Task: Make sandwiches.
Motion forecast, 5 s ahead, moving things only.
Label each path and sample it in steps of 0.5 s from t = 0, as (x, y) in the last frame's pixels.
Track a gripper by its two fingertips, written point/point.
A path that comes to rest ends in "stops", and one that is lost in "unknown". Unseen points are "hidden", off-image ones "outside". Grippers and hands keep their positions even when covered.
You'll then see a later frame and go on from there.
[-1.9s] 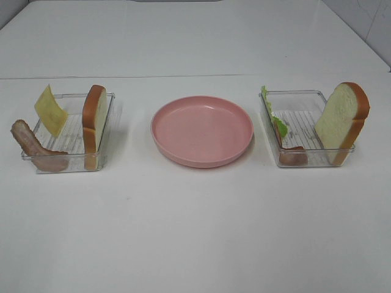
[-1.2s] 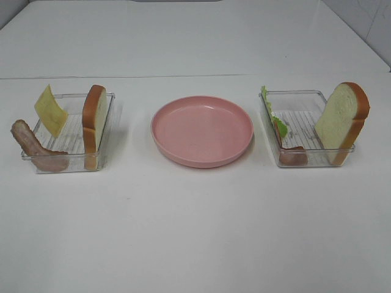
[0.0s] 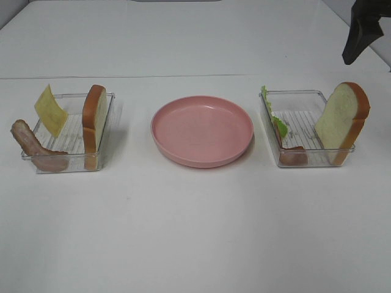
white bread slice: (342, 123) (342, 123) (343, 124) (343, 125) (349, 114) (291, 69) (236, 60) (193, 103) (192, 115) (190, 120) (194, 120)
right gripper: (346, 64)/(390, 70) (335, 93)/(390, 100) (337, 102)/(377, 106) (338, 112)/(362, 111) (345, 102)/(363, 100) (288, 56)/(304, 57) (234, 48)/(249, 50) (192, 92)/(206, 93) (191, 105)/(205, 104) (190, 105)/(205, 107) (191, 88)/(218, 97)

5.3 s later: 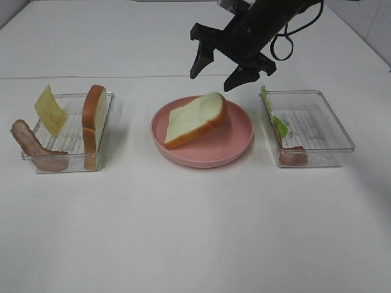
white bread slice: (196, 120) (199, 125) (203, 130) stops
green lettuce leaf: (274, 116) (274, 116) (274, 116) (274, 116) (274, 116) (272, 102) (249, 65) (205, 64) (185, 93) (186, 116) (201, 125)
right gripper: (192, 78)/(225, 91) (220, 83)/(258, 91) (248, 89)/(290, 92) (249, 100)/(289, 103) (256, 106)/(278, 107) (265, 96)/(273, 96) (250, 57)/(254, 56) (209, 55)/(213, 54) (191, 86)/(194, 85) (194, 111)/(198, 110) (211, 119)/(214, 118)

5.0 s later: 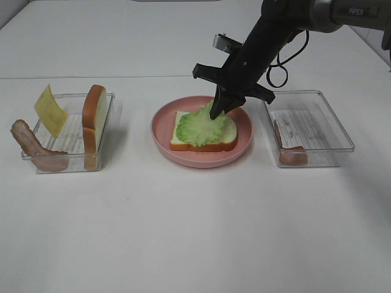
bacon strip: (288, 148) (288, 148) (288, 148) (288, 148) (288, 148) (288, 148) (288, 148) (288, 148) (288, 148) (289, 147) (277, 126)
right gripper: (211, 119)/(214, 118) (211, 96)/(233, 98) (212, 67)/(256, 74) (244, 104)/(293, 104) (256, 131)/(303, 128) (259, 144)/(295, 142) (265, 146)/(291, 144) (271, 144)/(287, 143) (275, 142)/(283, 141) (276, 140)/(283, 139) (269, 117)/(274, 115)

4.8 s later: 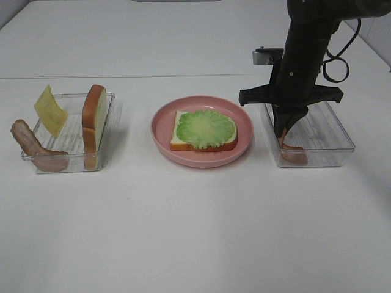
bacon strip: (290, 146) (257, 96) (186, 96) (176, 115) (186, 116) (200, 117) (202, 122) (206, 124) stops
right gripper: (278, 137)/(283, 136) (255, 86)/(260, 85) (189, 87)/(194, 85) (174, 107)/(179, 106) (195, 112)/(199, 111) (212, 112)/(217, 110) (208, 112)/(223, 110) (202, 108)/(241, 102) (255, 90)/(310, 86) (317, 83)/(376, 84) outside

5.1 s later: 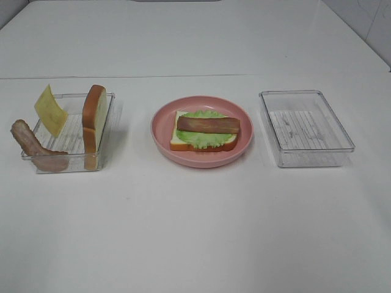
left gripper: outside outside outside outside outside outside outside (0, 139)/(48, 139) (1, 139)/(40, 139) (2, 139)/(32, 139) (6, 138)/(27, 138)

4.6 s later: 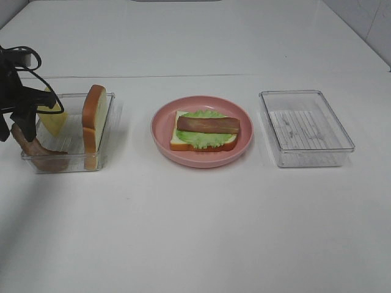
bacon strip: (37, 150) (35, 147) (33, 144) (26, 132) (35, 86) (109, 24) (197, 51) (231, 90) (234, 114) (219, 117) (214, 118)
left gripper: (4, 141)/(31, 142) (7, 137)/(26, 137) (11, 133)/(21, 132) (10, 120)/(15, 119) (19, 74)/(24, 72) outside (210, 48)/(215, 45) (228, 78)/(232, 76) (227, 103)/(231, 102) (204, 106)/(208, 105) (195, 106)/(201, 106)

